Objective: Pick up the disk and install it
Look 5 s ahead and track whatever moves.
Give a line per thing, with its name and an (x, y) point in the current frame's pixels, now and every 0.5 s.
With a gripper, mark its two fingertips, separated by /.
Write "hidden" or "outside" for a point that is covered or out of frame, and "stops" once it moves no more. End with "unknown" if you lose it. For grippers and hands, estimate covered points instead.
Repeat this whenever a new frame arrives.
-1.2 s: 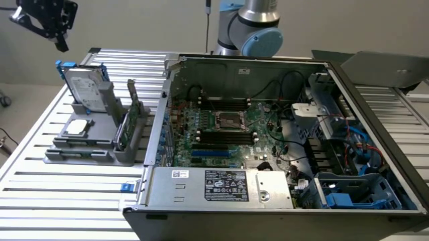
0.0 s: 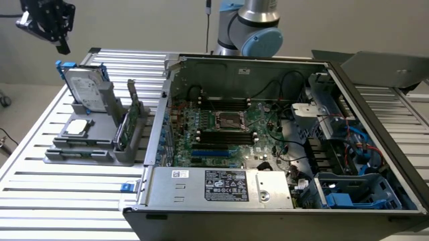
gripper: (67, 56)/(67, 56) (67, 57)/(67, 57) (68, 58)/(68, 58) (68, 58)/(68, 58) (70, 55)/(66, 60) (70, 54)/(63, 63) (71, 56)/(64, 66) (73, 59)/(65, 70) (74, 62)/(67, 73) (75, 65)/(69, 76) (76, 68)/(70, 78)

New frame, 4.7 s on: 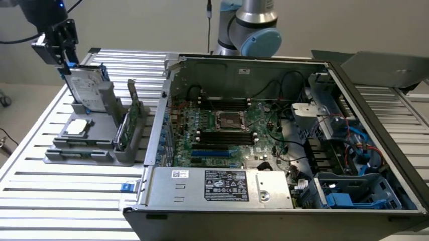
gripper: (76, 66)/(69, 77) (77, 69)/(70, 79) (78, 72)/(71, 82) (79, 74)/(72, 85) (79, 74)/(73, 85) (79, 75)/(73, 85) (78, 76)/(73, 84) stops

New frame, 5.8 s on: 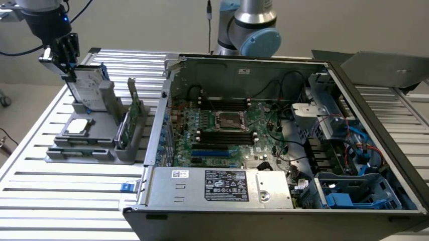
hard disk in blue caddy: (89, 87) (89, 86) (88, 86) (88, 85) (87, 84) (85, 79) (83, 72) (82, 64) (80, 57) (78, 49) (81, 41)
gripper: (77, 78)/(74, 84) (77, 78)/(74, 84) (77, 78)/(74, 84) (77, 77)/(74, 83) (76, 75)/(72, 81) (73, 69)/(69, 75) (69, 62)/(65, 67) (65, 54)/(61, 59) (61, 45)/(57, 50) (61, 36)/(57, 41) (64, 27)/(60, 32)

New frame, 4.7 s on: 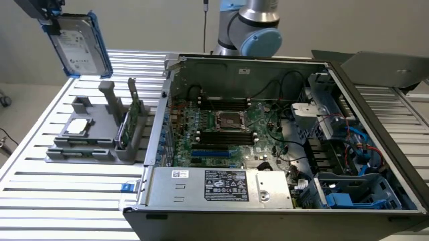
hard disk in blue caddy: (78, 46) (84, 38) (90, 30) (96, 23) (103, 17) (114, 15) (125, 15) (135, 15) (146, 15) (158, 15) (169, 16)
gripper: (62, 32)/(58, 38) (66, 23)/(61, 28) (71, 13)/(67, 18) (77, 3)/(73, 8) outside/(82, 2) outside outside outside outside outside outside

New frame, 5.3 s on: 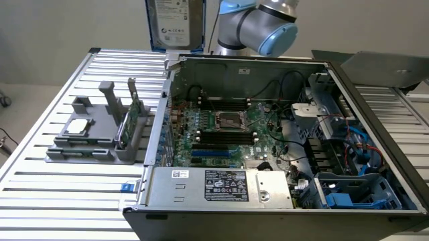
hard disk in blue caddy: (176, 16) (187, 18) (199, 19) (210, 21) (220, 24) (229, 27) (238, 30) (248, 33) (258, 37) (270, 41) (277, 44)
gripper: outside outside outside/(184, 2) outside/(195, 5) (205, 3)/(205, 8) (213, 6)/(214, 12) (222, 10)/(223, 16) (231, 14)/(233, 20) (241, 18)/(243, 24) (252, 22)/(254, 29) (262, 26)/(265, 33)

